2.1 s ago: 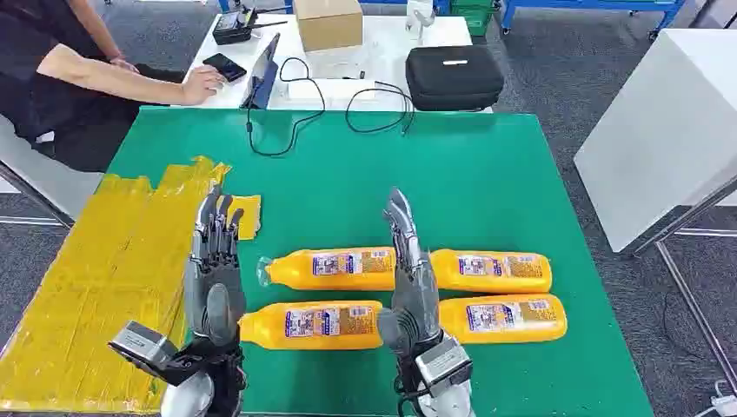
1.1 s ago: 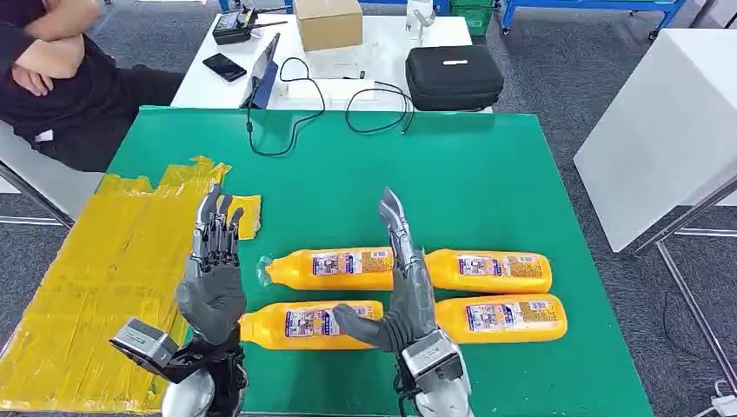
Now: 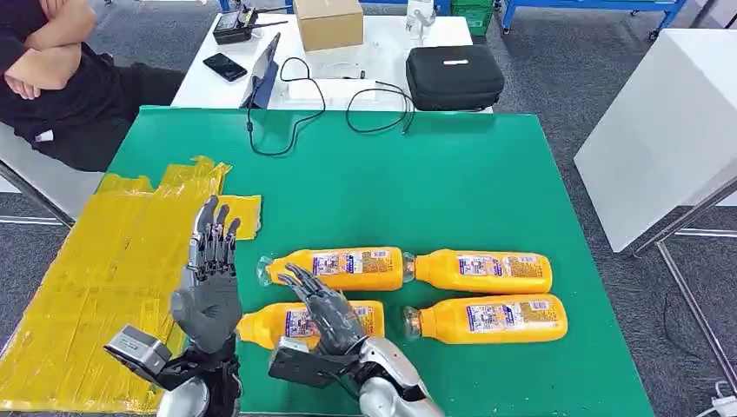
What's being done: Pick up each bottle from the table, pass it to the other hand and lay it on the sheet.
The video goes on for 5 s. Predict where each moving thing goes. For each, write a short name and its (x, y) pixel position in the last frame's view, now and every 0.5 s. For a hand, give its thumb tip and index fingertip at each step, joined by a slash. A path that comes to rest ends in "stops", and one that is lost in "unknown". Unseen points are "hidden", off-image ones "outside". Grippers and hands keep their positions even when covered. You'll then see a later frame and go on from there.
left robot hand: (176, 295)/(213, 197) (168, 303)/(203, 205) (150, 311)/(187, 211) (146, 313)/(182, 212) (143, 315)/(178, 214) (141, 315)/(174, 215) (141, 311)/(171, 213) (142, 306)/(169, 210) (139, 308)/(166, 210) (136, 310)/(164, 212) (132, 315)/(161, 215)
right robot hand: (295, 341)/(280, 275) (293, 347)/(284, 286) (295, 350)/(291, 287) (296, 350)/(294, 287) (297, 355)/(295, 289) (286, 351)/(295, 268) (300, 340)/(331, 237) (324, 330)/(367, 223) (309, 345)/(333, 252) (308, 373)/(311, 289) (308, 372)/(316, 291)

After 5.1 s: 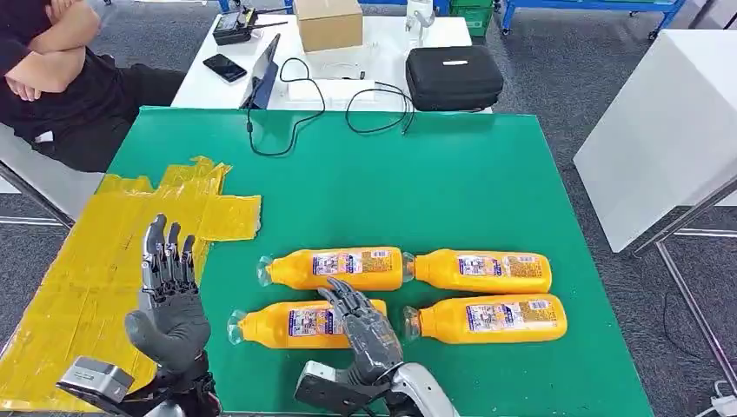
orange juice bottle: (311, 324) (301, 321) (291, 319) (283, 317) (280, 316) stops
left robot hand: (131, 316)/(160, 215) (131, 316)/(162, 216) (130, 317)/(164, 216) (128, 316)/(162, 215) (121, 315)/(157, 212) (111, 325)/(145, 218) (104, 333)/(137, 223) (105, 330)/(139, 220) (111, 324)/(144, 214) stops
right robot hand: (309, 370)/(319, 289) (312, 360)/(323, 286) (315, 351)/(326, 284) (317, 345)/(327, 282) (317, 345)/(325, 281) (307, 354)/(320, 284) (299, 361)/(313, 281) (290, 361)/(297, 277) (278, 355)/(272, 276) (278, 355)/(268, 288) (283, 352)/(270, 293)

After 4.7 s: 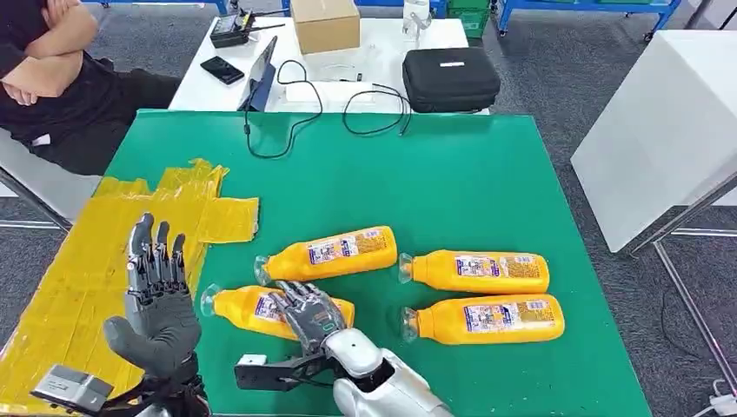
orange juice bottle: (279, 312) (280, 313) (281, 313) (287, 298) (295, 279) (303, 259) (219, 248) (214, 250) (159, 282) (160, 302) (161, 321)
left robot hand: (112, 324)/(147, 214) (106, 323)/(142, 215) (100, 322)/(137, 216) (111, 316)/(135, 218) (126, 309)/(134, 220) (142, 302)/(132, 221) (237, 293)/(184, 240) (245, 293)/(184, 242) (218, 297)/(181, 240) (208, 309)/(181, 258) (199, 320)/(182, 277)
right robot hand: (280, 355)/(269, 294) (285, 350)/(271, 293) (289, 344)/(273, 293) (294, 335)/(288, 278) (299, 326)/(306, 261) (304, 316)/(325, 243) (256, 305)/(253, 226) (252, 306)/(246, 227) (211, 336)/(185, 257) (207, 348)/(178, 275) (202, 359)/(170, 294)

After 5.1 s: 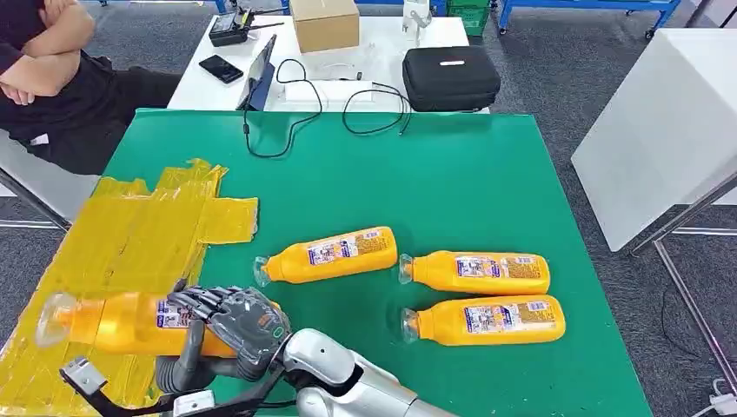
orange juice bottle: (161, 325) (161, 323) (158, 315) (149, 312) (129, 306) (92, 309) (90, 304) (85, 291) (87, 284) stops
left robot hand: (197, 323)/(182, 281) (198, 320)/(182, 280) (201, 311)/(184, 273) (197, 307)/(177, 269) (182, 301)/(155, 264) (139, 296)/(97, 271) (140, 294)/(104, 279) (96, 313)/(81, 256) (85, 319)/(77, 244) (98, 313)/(81, 243) (112, 304)/(83, 244)
right robot hand: (201, 362)/(168, 297) (200, 364)/(170, 294) (194, 375)/(178, 288) (188, 374)/(182, 289) (193, 379)/(187, 293) (221, 365)/(221, 272) (226, 361)/(227, 266) (247, 351)/(251, 260) (259, 345)/(264, 256) (265, 344)/(269, 256) (271, 342)/(273, 256)

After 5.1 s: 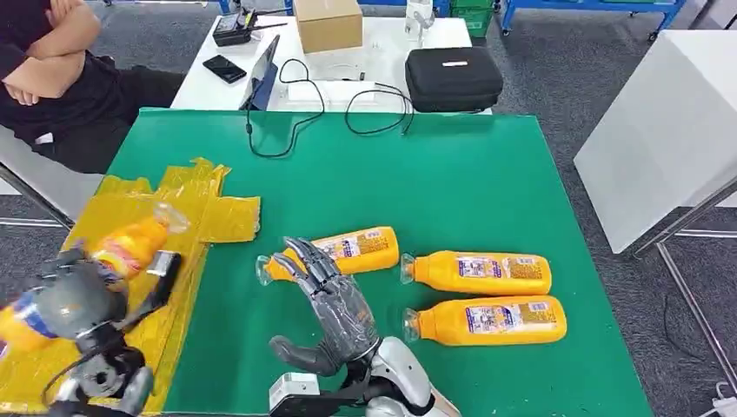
orange juice bottle: (87, 279) (125, 290) (162, 302) (176, 298) (176, 283) (174, 280) (166, 276) (158, 273) (170, 111) (198, 77) (198, 77)
left robot hand: (115, 302)/(83, 244) (145, 310)/(127, 256) (176, 319)/(171, 267) (190, 319)/(179, 266) (199, 311)/(169, 258) (185, 309)/(147, 258) (128, 309)/(86, 256) (71, 309)/(25, 255) (81, 290)/(45, 233) (85, 279)/(59, 221) (87, 279)/(62, 219)
right robot hand: (272, 342)/(274, 256) (271, 344)/(272, 258) (271, 345)/(270, 261) (271, 347)/(269, 264) (271, 348)/(268, 265) (283, 335)/(285, 255) (314, 302)/(326, 230) (344, 270)/(367, 205) (334, 271)/(354, 215) (334, 274)/(349, 226) (349, 276)/(360, 232)
human hand on the left: (75, 9)/(85, 2) (74, 9)/(84, 2) (73, 9)/(83, 2) (73, 9)/(83, 2) (65, 10)/(75, 1) (67, 48)/(71, 46) (101, 139)/(94, 162) (136, 229)/(116, 278) (163, 115)/(183, 148) (187, 92)/(193, 119) (127, 101)/(136, 114)
human hand on the right: (8, 84)/(25, 105) (7, 83)/(24, 104) (6, 82)/(23, 103) (7, 82)/(24, 102) (25, 68)/(31, 86) (62, 53)/(55, 68) (91, 65)/(94, 79) (120, 76)/(132, 90) (118, 72)/(131, 86) stops

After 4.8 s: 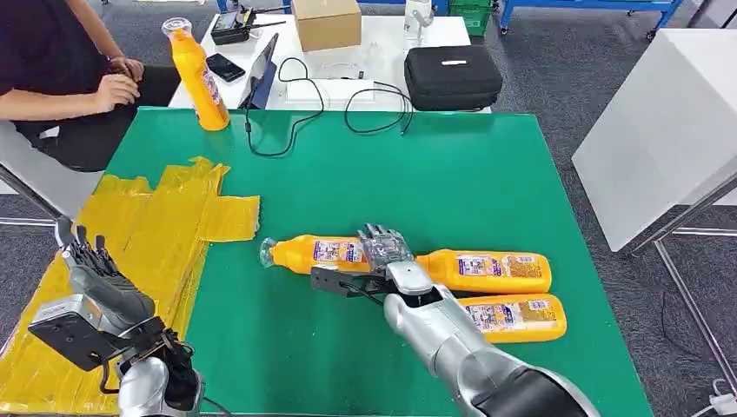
orange juice bottle: (335, 256) (335, 256) (335, 253) (335, 253) (329, 250) (276, 192) (250, 222) (223, 253) (199, 279) (180, 298) (161, 317)
left robot hand: (87, 279)/(62, 219) (87, 279)/(62, 219) (83, 279)/(60, 220) (83, 279)/(61, 220) (85, 276)/(64, 218) (181, 281)/(174, 244) (199, 282)/(176, 250) (217, 284)/(178, 256) (220, 288)/(174, 262) (200, 296)/(161, 270) (180, 305)/(148, 277)
right robot hand: (348, 276)/(359, 232) (350, 276)/(362, 232) (355, 274)/(362, 235) (355, 274)/(362, 235) (352, 274)/(359, 235) (329, 242)/(324, 187) (305, 267)/(300, 213) (282, 292)/(276, 239) (261, 314)/(253, 261) (246, 334)/(232, 278) (231, 353)/(210, 294)
human hand on the left: (129, 78)/(139, 92) (124, 136)/(131, 146) stops

